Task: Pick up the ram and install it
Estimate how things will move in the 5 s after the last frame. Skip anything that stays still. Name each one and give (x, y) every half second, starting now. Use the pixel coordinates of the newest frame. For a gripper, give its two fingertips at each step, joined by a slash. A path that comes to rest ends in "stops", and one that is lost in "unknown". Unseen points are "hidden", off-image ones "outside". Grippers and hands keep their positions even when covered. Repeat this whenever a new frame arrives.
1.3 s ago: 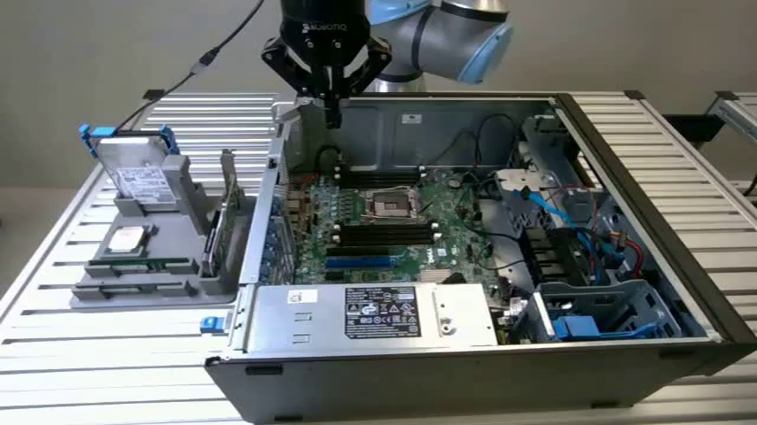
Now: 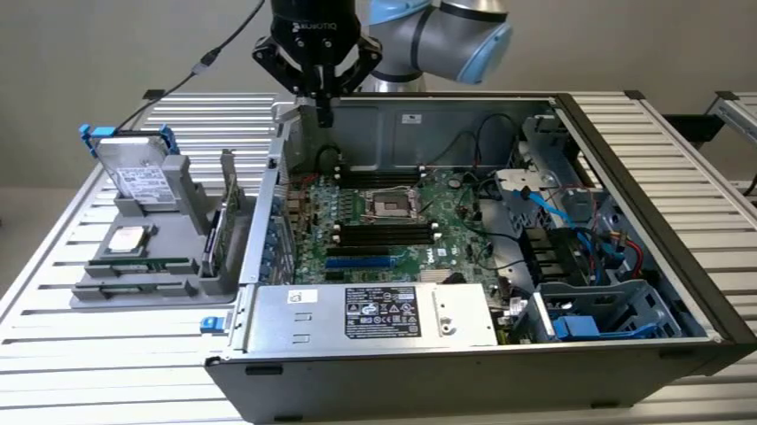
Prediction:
gripper: (327, 122)/(327, 122) (307, 121)/(307, 121) (288, 123)/(288, 123) (268, 123)/(268, 123) (249, 124)/(249, 124) (229, 124)/(229, 124) (210, 124)/(210, 124) (190, 122)/(190, 122) (171, 122)/(170, 122) (152, 123)/(152, 123) (140, 126)/(140, 126)

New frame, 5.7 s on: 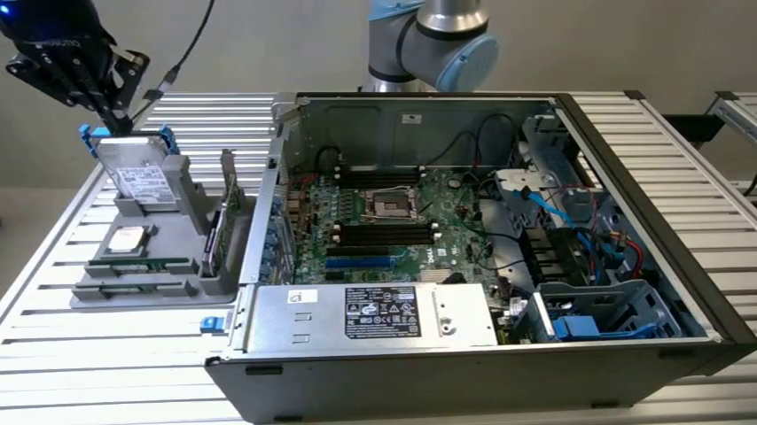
gripper: (124, 130)/(123, 130) (112, 134)/(112, 134) (108, 138)/(108, 138) (104, 142)/(104, 142) (98, 146)/(98, 146) (95, 148)/(95, 148) (90, 156)/(90, 156) (89, 162)/(89, 162) (92, 167)/(92, 167) (98, 169)/(98, 169) (99, 168)/(99, 168)

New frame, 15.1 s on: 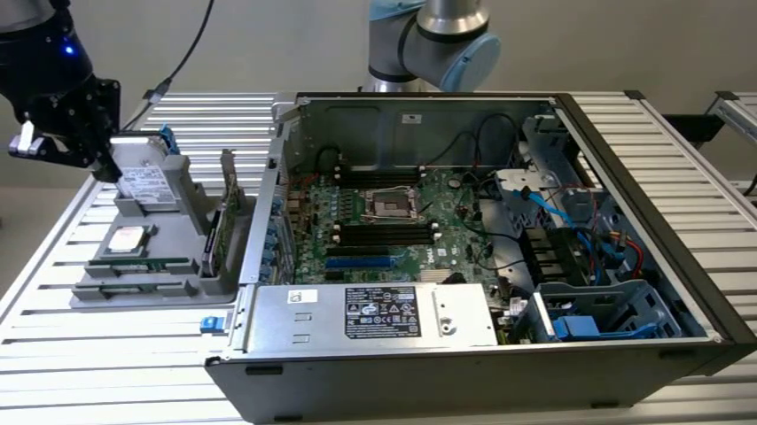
gripper: (109, 177)/(109, 177) (108, 180)/(108, 180) (108, 183)/(108, 183) (109, 186)/(109, 186) (107, 187)/(107, 187) (107, 187)/(107, 187) (109, 181)/(104, 194) (104, 184)/(97, 201) (98, 192)/(92, 209) (101, 198)/(95, 215) (106, 204)/(99, 221)

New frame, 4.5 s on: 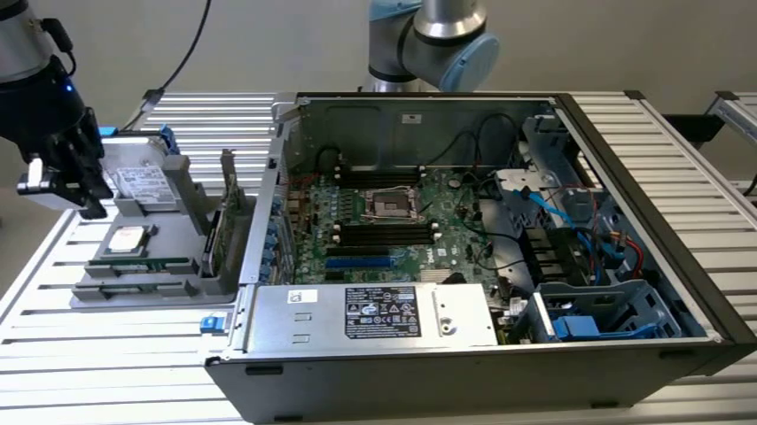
gripper: (101, 198)/(95, 215) (106, 204)/(99, 221) (110, 210)/(103, 227) (110, 221)/(102, 238) (106, 238)/(98, 257) (105, 251)/(98, 270) (109, 257)/(102, 276) (116, 261)/(109, 280) (124, 265)/(117, 284) (131, 269)/(124, 288) (135, 272)/(129, 291)

